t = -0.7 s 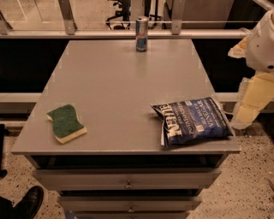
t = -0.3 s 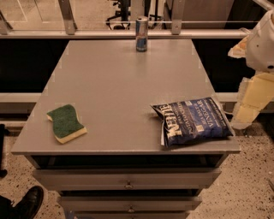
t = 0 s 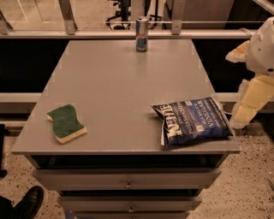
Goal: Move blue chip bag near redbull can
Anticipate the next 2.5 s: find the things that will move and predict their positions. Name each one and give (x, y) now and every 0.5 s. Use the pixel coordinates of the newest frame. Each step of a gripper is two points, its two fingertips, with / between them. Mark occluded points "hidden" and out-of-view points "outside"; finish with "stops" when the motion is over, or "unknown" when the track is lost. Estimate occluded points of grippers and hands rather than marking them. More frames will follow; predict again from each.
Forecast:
blue chip bag: (194, 121) (194, 121) (194, 121) (193, 120) (191, 118) (178, 111)
robot gripper: (226, 58)/(235, 126) (223, 67)/(231, 128) (220, 77)/(226, 132) (215, 88)/(219, 133) (207, 98)/(207, 127) (194, 92)/(194, 107)

